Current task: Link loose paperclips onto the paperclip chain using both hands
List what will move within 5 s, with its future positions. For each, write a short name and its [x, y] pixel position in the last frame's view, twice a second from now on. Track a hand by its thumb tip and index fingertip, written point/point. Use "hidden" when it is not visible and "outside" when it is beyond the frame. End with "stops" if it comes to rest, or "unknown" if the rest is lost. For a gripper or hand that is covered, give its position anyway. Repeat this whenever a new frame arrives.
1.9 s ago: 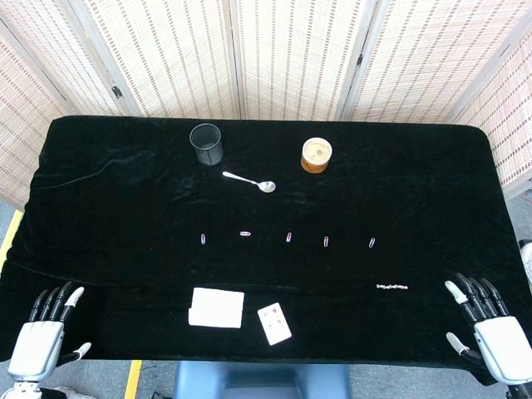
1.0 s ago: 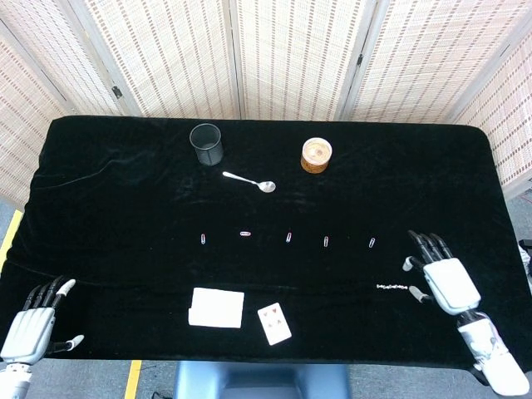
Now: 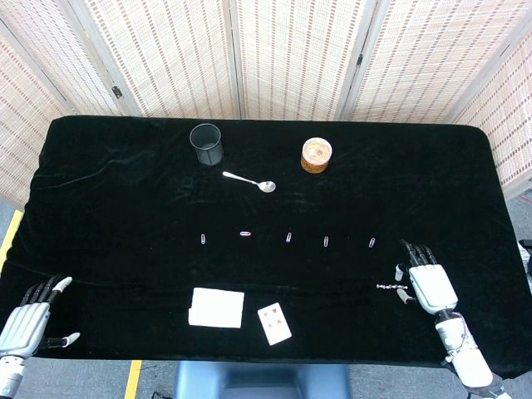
silver beaded chain: [392, 287] [392, 285] [391, 284] [389, 277] [378, 260] [344, 241] [340, 239] [340, 240] [328, 249] [301, 266] [285, 275]
red and blue paperclip: [326, 242] [326, 242] [326, 242] [326, 242] [326, 242] [326, 242] [326, 242] [326, 241] [316, 247] [289, 263] [273, 274]
left hand: [79, 334]/[71, 278] [77, 333]/[69, 278] [75, 333]/[66, 278] [74, 333]/[65, 278] [73, 332]/[63, 276] [68, 331]/[56, 276] [67, 331]/[54, 276] [66, 331]/[53, 276] [65, 330]/[51, 275] [61, 331]/[45, 276] [58, 332]/[40, 277]
right hand: [398, 290]/[397, 279] [395, 288]/[395, 281] [394, 286]/[393, 281] [393, 279]/[393, 274] [383, 262]/[382, 256] [349, 244]/[349, 238] [344, 241]/[343, 236] [344, 242]/[343, 237] [332, 251]/[331, 246] [305, 269]/[303, 264] [290, 277]/[286, 271]

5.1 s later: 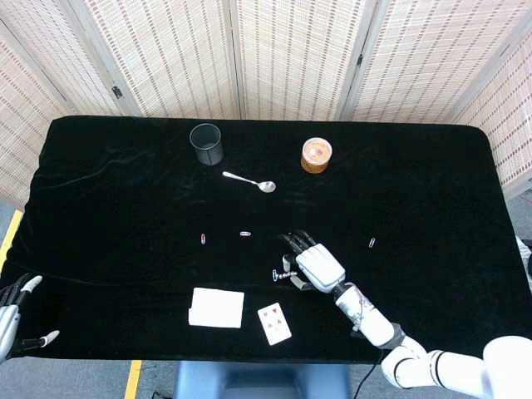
left hand: [58, 332]/[41, 277] [60, 332]/[43, 277] [106, 329]/[106, 271] [186, 311]/[195, 273] [247, 299]/[253, 278] [279, 295]/[287, 274] [285, 289]/[292, 271] [287, 286]/[291, 273] [286, 283]/[289, 274] [284, 277]/[285, 272] [281, 273]/[282, 268]
right hand: [292, 278]/[287, 271] [318, 283]/[296, 244] [434, 283]/[439, 236] [473, 288]/[490, 239] [511, 281]/[530, 233] outside outside outside outside outside outside

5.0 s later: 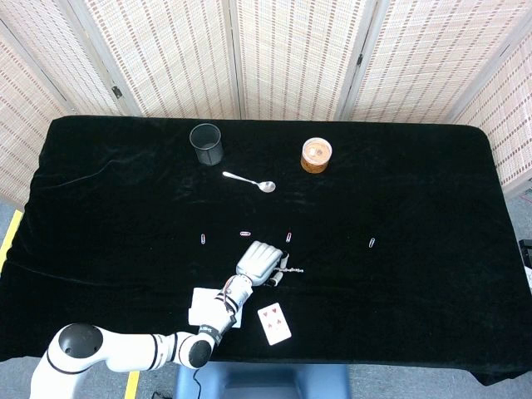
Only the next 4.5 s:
silver beaded chain: [288, 269] [270, 245] [255, 229] [253, 229] [252, 228] [228, 232] [190, 238] [165, 237] [153, 235] [154, 241]
red and blue paperclip: [245, 234] hidden [245, 234] [244, 231] [244, 229] [219, 234] [183, 242] [157, 242] [146, 241] [148, 246]
left hand: [281, 273]/[282, 268] [263, 249]/[264, 244] [249, 233]/[250, 228] [247, 233]/[248, 228] [246, 232]/[247, 226] [221, 237]/[222, 232] [184, 244]/[185, 239] [159, 244]/[159, 239] [147, 243]/[147, 238] [149, 256]/[137, 216]
right hand: outside outside outside outside outside [514, 278]/[530, 230] [489, 273]/[506, 223] [475, 269]/[491, 219] [470, 268]/[485, 219] [470, 268]/[484, 219]

